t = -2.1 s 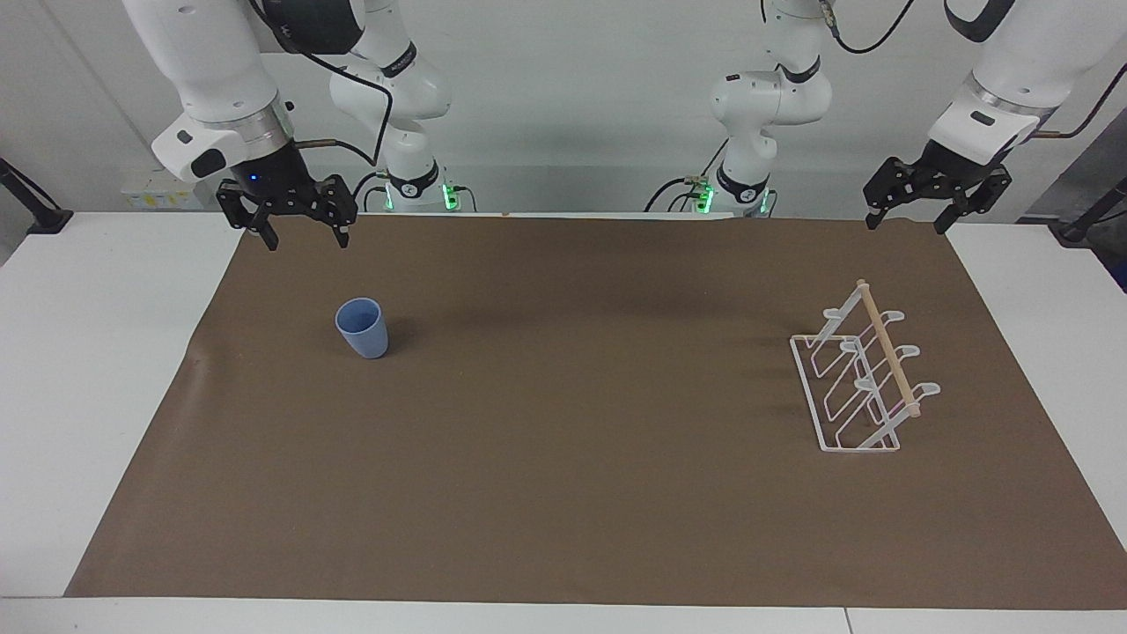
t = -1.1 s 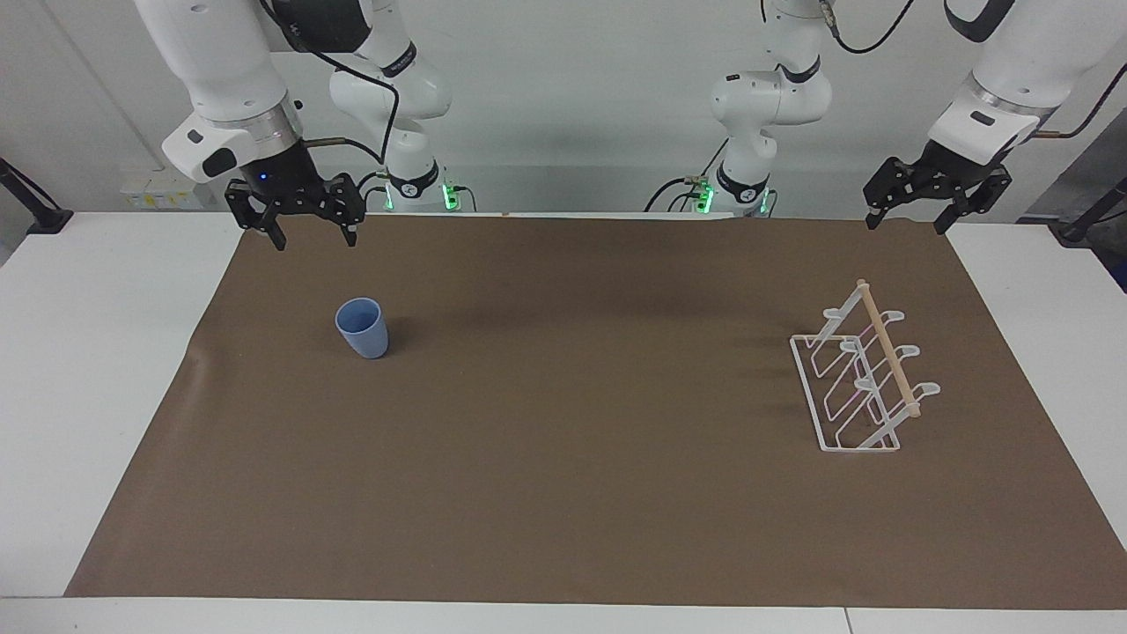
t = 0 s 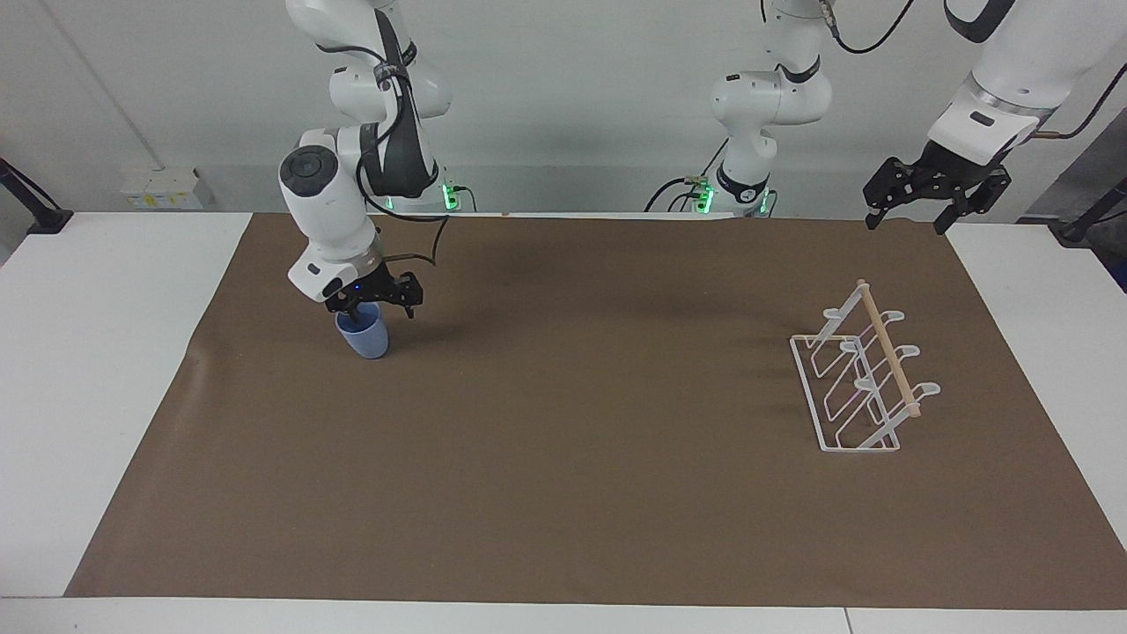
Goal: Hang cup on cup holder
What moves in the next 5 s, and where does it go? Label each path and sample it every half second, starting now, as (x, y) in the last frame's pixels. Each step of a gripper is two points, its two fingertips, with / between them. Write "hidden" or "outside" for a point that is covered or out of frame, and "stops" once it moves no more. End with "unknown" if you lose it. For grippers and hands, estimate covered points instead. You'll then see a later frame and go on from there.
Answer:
blue plastic cup: (363, 328) (363, 328) (363, 328) (368, 333) (368, 334) (372, 326) (439, 286) (555, 255) (611, 231) (669, 199) (693, 183)
robot's left gripper: (874, 223)/(938, 227) (874, 223)/(938, 227) (874, 223)/(937, 227) (871, 223)/(935, 227) (870, 223)/(934, 226) (874, 222)/(937, 226) (864, 214)/(927, 218) (842, 221)/(894, 215) (808, 230)/(824, 208) (751, 226)/(752, 189) (707, 213)/(710, 172)
robot's right gripper: (364, 320)/(413, 316) (366, 322)/(414, 318) (379, 324)/(403, 321) (387, 323)/(391, 323) (386, 322)/(389, 322) (394, 297)/(397, 296) (449, 264)/(451, 263) (564, 227)/(567, 225) (646, 188)/(648, 185) (690, 156)/(692, 153) (693, 156)/(695, 153)

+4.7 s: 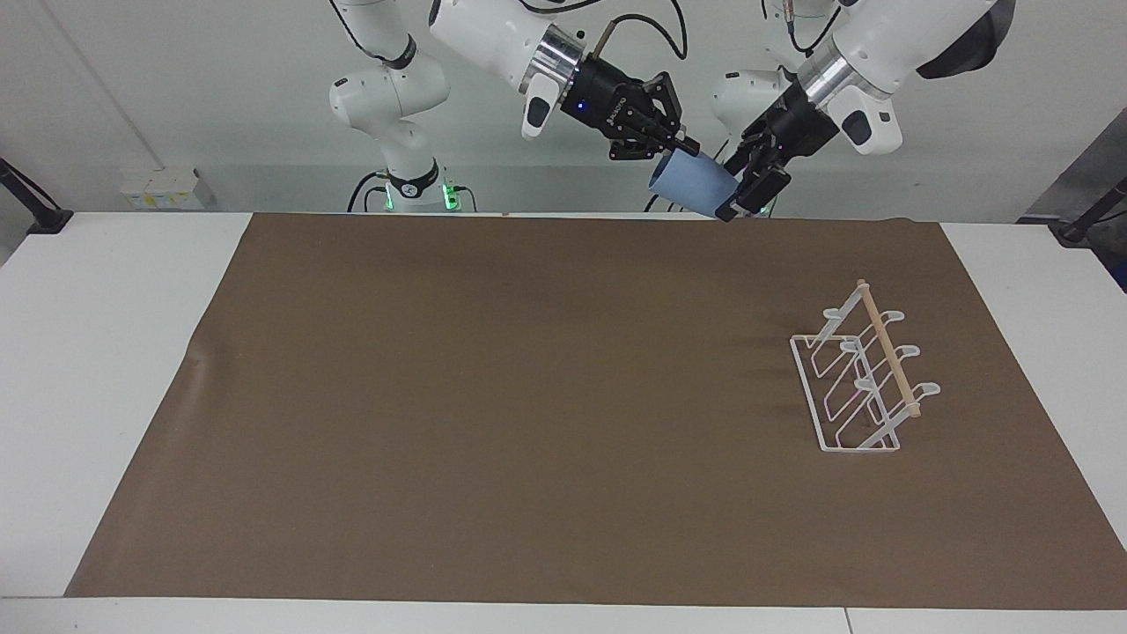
blue plastic cup: (694, 183) (692, 183) (693, 185) (714, 198) (739, 211) (808, 258) (845, 282) (878, 324) (883, 350) (872, 369) (855, 389)
robot's left gripper: (725, 216)/(729, 176) (707, 214)/(708, 176) (709, 214)/(708, 181) (736, 227)/(732, 194) (783, 254)/(777, 224) (835, 284)/(833, 256) (891, 311)/(889, 281) (902, 345)/(899, 311) (906, 372)/(901, 336) (892, 380)/(887, 346) (886, 382)/(880, 342)
robot's right gripper: (694, 154)/(696, 151) (693, 156)/(695, 154) (693, 157)/(696, 155) (673, 173)/(703, 138) (649, 190)/(693, 144) (575, 237)/(624, 200) (472, 270)/(526, 246) (381, 280)/(438, 269) (356, 274)/(412, 267) (333, 235)/(393, 228) (309, 240)/(369, 235)

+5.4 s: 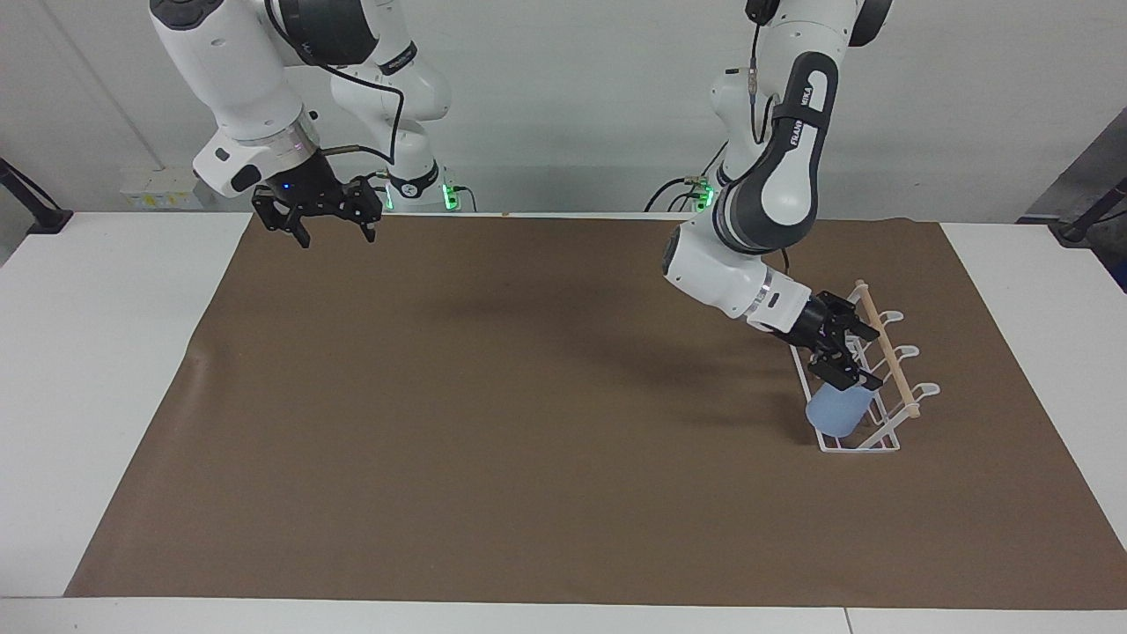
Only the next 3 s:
robot's left gripper: (880, 383)/(877, 338) (840, 352)/(863, 303) (806, 317)/(849, 278) (827, 251)/(883, 230) (852, 234)/(915, 228) (877, 224)/(942, 227) (869, 216)/(932, 220)

